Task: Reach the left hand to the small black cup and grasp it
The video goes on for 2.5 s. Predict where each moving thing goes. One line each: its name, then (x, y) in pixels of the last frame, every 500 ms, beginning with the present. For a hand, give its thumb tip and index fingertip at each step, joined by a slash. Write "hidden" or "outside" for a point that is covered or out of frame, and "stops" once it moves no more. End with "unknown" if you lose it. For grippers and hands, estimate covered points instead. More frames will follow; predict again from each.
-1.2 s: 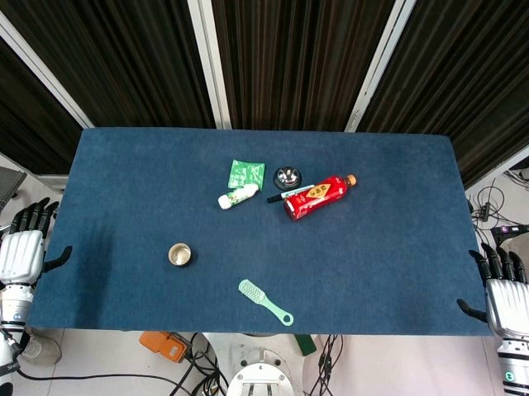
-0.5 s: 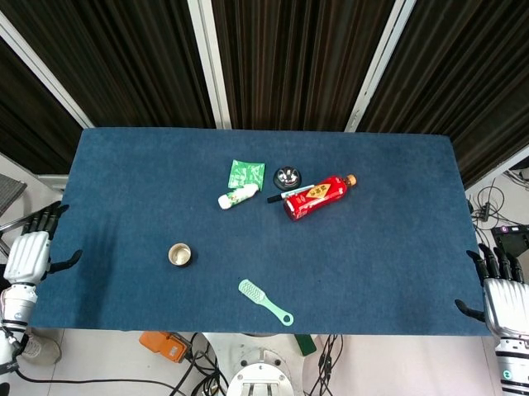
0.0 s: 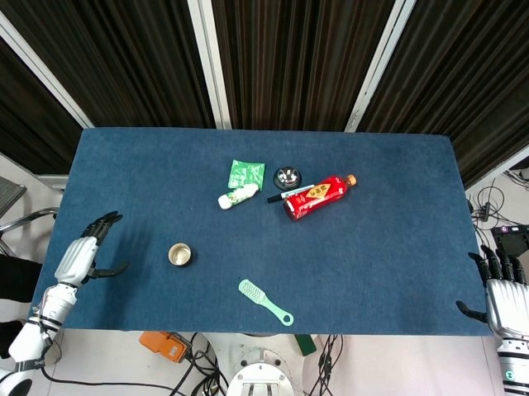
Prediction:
small black cup: (180, 255) (180, 255) (180, 255) (180, 255) (181, 254) (181, 242)
left robot hand: (128, 263)/(122, 216) (158, 270)/(155, 223) (179, 272)/(177, 231) (181, 270)/(181, 240) (180, 266)/(181, 241) (179, 255)/(180, 230)

